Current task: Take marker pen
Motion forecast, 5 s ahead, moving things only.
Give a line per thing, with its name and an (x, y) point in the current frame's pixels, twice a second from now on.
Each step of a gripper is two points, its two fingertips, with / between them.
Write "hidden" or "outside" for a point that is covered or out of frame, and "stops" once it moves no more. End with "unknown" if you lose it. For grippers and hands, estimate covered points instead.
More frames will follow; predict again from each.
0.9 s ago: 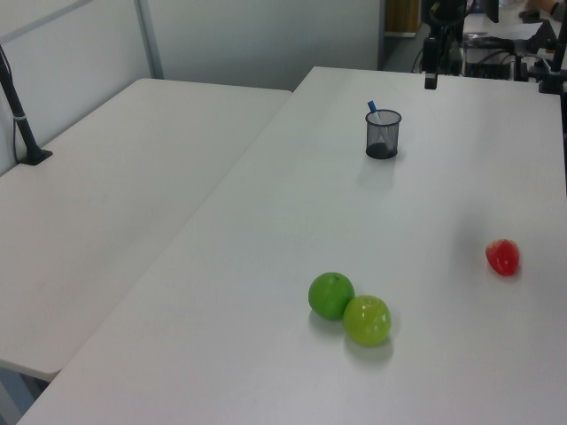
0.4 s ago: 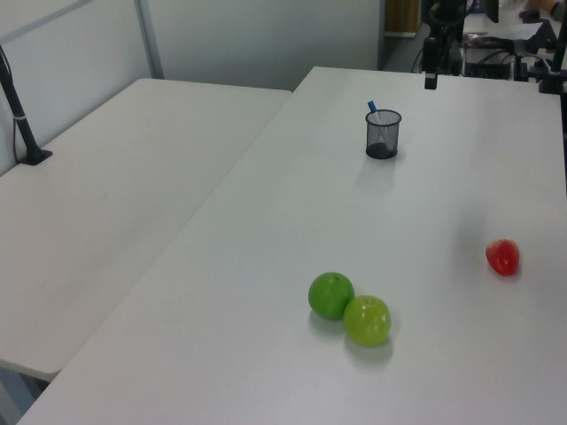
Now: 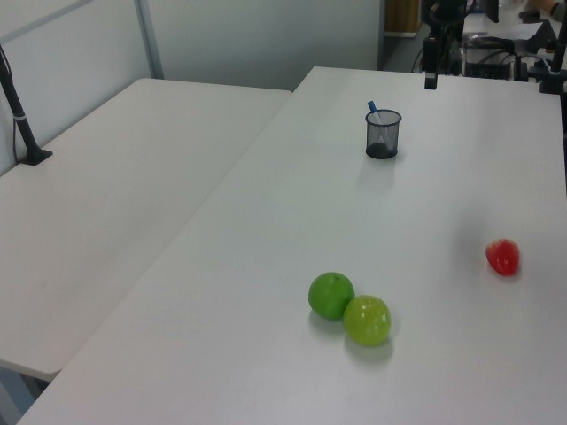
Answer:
gripper: (440, 69)/(430, 88) (447, 64)/(434, 82) (457, 55)/(441, 71) (428, 58)/(410, 74) (402, 73)/(384, 88) (385, 90)/(368, 104) (379, 98)/(368, 107) (376, 105)/(368, 111) stops

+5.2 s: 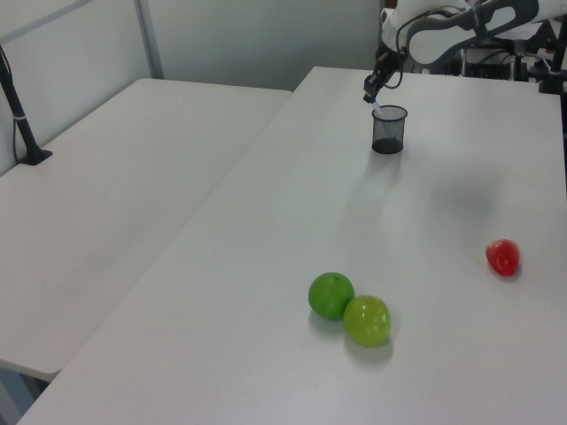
blue-capped marker pen: (380, 117) (380, 81) (380, 60) (367, 75) (365, 106) (395, 139) (412, 165) (406, 190) (399, 208) (396, 216) (395, 218)
gripper: (370, 98)/(367, 101) (370, 59)/(365, 62) (371, 35)/(366, 38) (354, 49)/(349, 51) (346, 80)/(342, 83) (374, 120)/(371, 124) (387, 148)/(384, 153) (382, 178)/(380, 183) (377, 192)/(374, 196) (377, 189)/(372, 197) (380, 175)/(368, 198)

